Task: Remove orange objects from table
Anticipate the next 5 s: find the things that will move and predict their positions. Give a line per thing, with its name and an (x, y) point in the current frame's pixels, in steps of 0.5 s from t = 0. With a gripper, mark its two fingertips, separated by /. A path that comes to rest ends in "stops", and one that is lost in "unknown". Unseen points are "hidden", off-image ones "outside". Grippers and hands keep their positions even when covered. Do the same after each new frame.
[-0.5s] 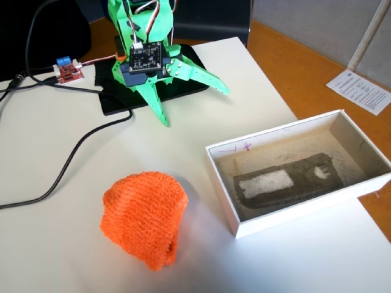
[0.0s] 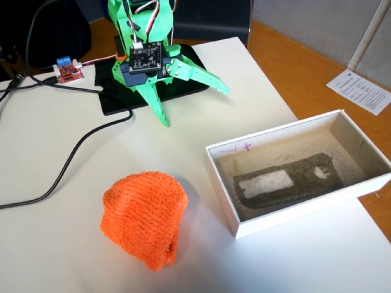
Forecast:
orange fuzzy sock: (145, 217) (145, 217) (145, 217) (145, 217) (145, 217) (145, 217) (145, 217) (145, 216) (125, 223) (104, 234) hidden
green gripper: (167, 126)/(229, 94) (167, 126)/(229, 94) (167, 126)/(229, 94) (167, 126)/(229, 94) (170, 126)/(230, 90) (104, 126)/(208, 83) (80, 178)/(186, 153) (101, 208)/(193, 191) (94, 212)/(134, 211) (76, 215)/(107, 220) outside

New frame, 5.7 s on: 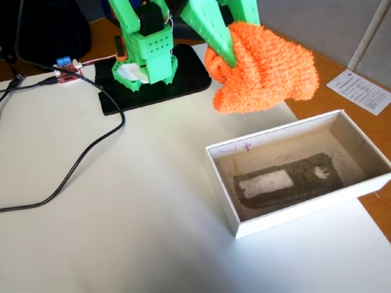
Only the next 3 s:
orange fuzzy sock: (261, 69) (278, 106) (282, 99) (276, 65) hidden hidden hidden
green gripper: (235, 67)/(254, 51) (254, 104)/(274, 87) outside outside outside (151, 127)/(192, 114) (145, 129)/(185, 122)

